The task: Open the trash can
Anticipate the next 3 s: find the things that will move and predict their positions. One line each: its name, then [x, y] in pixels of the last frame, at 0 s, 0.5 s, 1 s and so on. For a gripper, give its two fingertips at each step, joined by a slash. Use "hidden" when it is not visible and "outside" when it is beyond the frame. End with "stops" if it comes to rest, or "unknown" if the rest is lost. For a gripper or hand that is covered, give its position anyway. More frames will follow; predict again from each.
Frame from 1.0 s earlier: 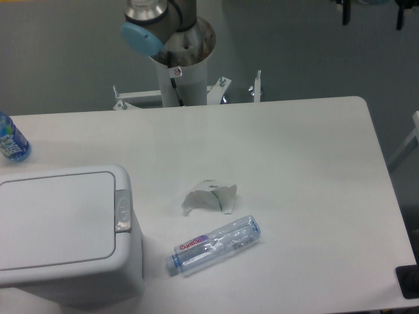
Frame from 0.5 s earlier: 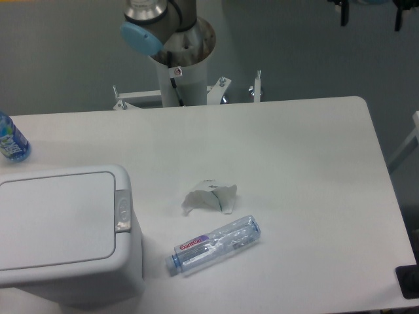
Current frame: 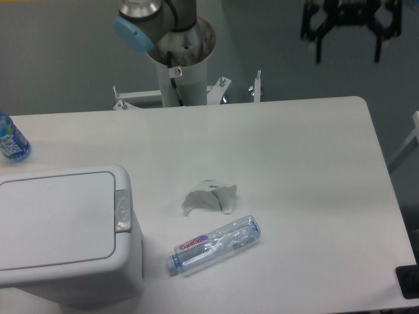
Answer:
white trash can lid: [56, 220] [56, 220] [56, 220] [56, 220] [46, 219] [28, 218] [9, 217]
gripper: [374, 58]/[320, 59] [294, 143]/[242, 147] [235, 195]/[183, 197] [202, 206]/[149, 206] [190, 215]/[137, 214] [181, 219]/[129, 217] [181, 219]/[130, 218]

